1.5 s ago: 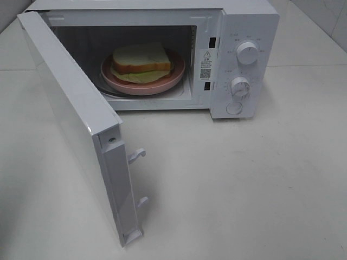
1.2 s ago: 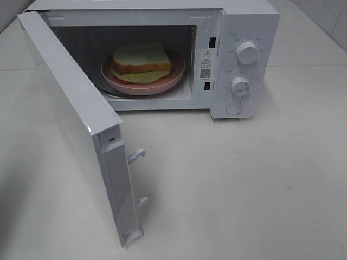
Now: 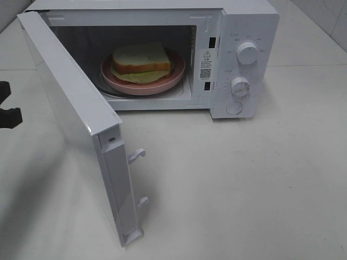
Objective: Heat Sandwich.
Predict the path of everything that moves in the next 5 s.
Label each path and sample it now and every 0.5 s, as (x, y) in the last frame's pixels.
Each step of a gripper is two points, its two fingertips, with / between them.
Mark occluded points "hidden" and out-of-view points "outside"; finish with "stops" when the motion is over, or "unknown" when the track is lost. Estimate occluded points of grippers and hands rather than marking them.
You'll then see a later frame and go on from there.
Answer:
white microwave door: (78, 123) (98, 108) (119, 93) (128, 82) (129, 74) (129, 70) (129, 68) stops
left gripper: (5, 84)/(9, 89) (45, 81)/(49, 85) (85, 78)/(88, 82) (121, 68)/(124, 72) (155, 54)/(159, 57) (182, 47)/(187, 50) (196, 47)/(201, 49) (200, 46)/(204, 49) (202, 46)/(206, 49) (193, 50)/(197, 53) (178, 54)/(183, 57)

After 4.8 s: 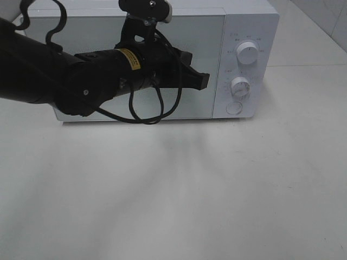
left gripper: (186, 54)/(190, 56) (166, 64)/(172, 67) (142, 82)/(149, 86) (93, 96)/(102, 101) outside outside outside outside outside outside outside

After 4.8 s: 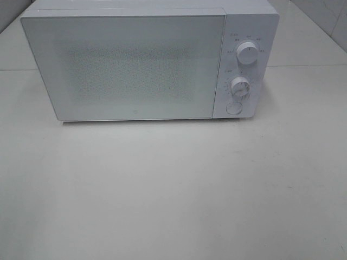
right gripper: outside outside outside outside outside outside outside (322, 66)/(324, 56) (311, 68)/(314, 59) (283, 82)/(287, 74) (257, 105)/(260, 98)

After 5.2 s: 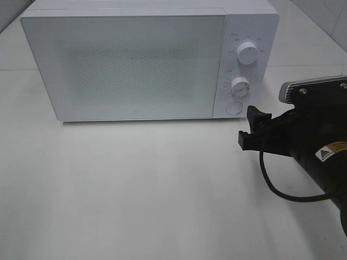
right gripper: (248, 115)/(252, 108) (250, 114)/(253, 107) (238, 99)/(242, 94) (229, 88)/(249, 88) (228, 85)/(251, 86) (229, 84)/(252, 86) (230, 84)/(251, 86) (231, 84)/(249, 87) (232, 82)/(249, 89) (235, 80)/(245, 92) (239, 78)/(241, 95)

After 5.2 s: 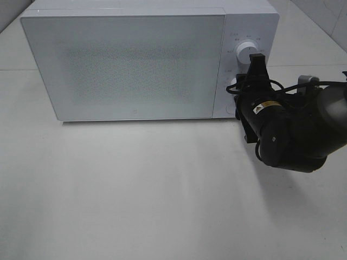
right gripper: (241, 77)/(240, 96) (242, 77)/(239, 96) (243, 77)/(237, 95) (244, 73)/(234, 100) (244, 68)/(232, 108) (240, 74)/(238, 115) (233, 83)/(233, 117) (237, 104)/(235, 116) (250, 151)/(272, 135) outside outside

